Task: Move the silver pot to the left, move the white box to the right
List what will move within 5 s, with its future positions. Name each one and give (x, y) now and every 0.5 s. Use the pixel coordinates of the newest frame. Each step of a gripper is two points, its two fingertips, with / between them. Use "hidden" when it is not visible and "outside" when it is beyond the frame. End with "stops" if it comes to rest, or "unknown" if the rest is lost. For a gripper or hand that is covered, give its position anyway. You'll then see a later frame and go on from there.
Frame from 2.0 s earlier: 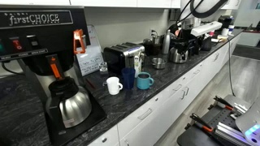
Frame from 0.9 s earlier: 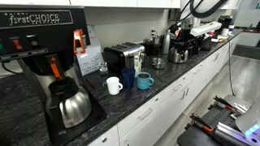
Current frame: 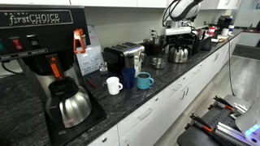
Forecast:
silver pot: (159, 63) (159, 63) (159, 63) (159, 63) (159, 63) (159, 63) (159, 64) (158, 64) (158, 62) (159, 58) (159, 61)
gripper: (177, 52)/(165, 53) (177, 52)/(165, 53) (175, 56)/(163, 56) (171, 59)/(160, 59) (170, 63)/(160, 62) (170, 66)/(160, 65) (167, 67)/(162, 66) (165, 66)/(164, 66) (164, 64)/(164, 64) (165, 59)/(164, 59) (167, 60)/(166, 60)

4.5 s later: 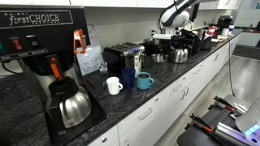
silver pot: (159, 58) (159, 61) (159, 64) (159, 68) (159, 73) (158, 76) stops
gripper: (165, 59)/(164, 59) (167, 60)/(166, 60) (168, 63)/(167, 63) (167, 67)/(166, 67) (168, 72)/(167, 72) (167, 75)/(166, 75) (169, 73)/(162, 74) (169, 63)/(157, 63) (169, 62)/(157, 62) (163, 57)/(152, 56) (157, 50)/(145, 48)

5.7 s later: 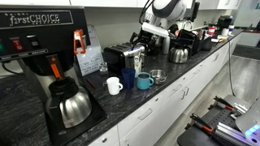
white box: (138, 66) (138, 66) (138, 66) (138, 66) (138, 66) (139, 65) (140, 65) (143, 62) (148, 57) (153, 53) (156, 53)
gripper: (145, 53)/(133, 50) (142, 57)/(130, 54) (142, 58)/(130, 56) (144, 59)/(133, 57) (141, 59)/(133, 58) (139, 60)/(137, 59) (140, 59)/(140, 58) (144, 57)/(143, 57) (147, 55)/(146, 55) (153, 48)/(153, 48) (163, 47)/(163, 47)

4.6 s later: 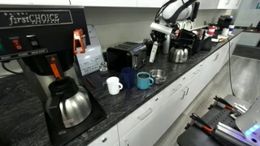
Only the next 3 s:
white box: (154, 52) (157, 54) (160, 56) (163, 58) stops
gripper: (156, 46)/(155, 46) (164, 49)/(164, 49) (165, 52)/(164, 52) (168, 53)/(163, 51) (170, 53)/(163, 51) (170, 52)/(162, 50) (168, 46)/(158, 43)

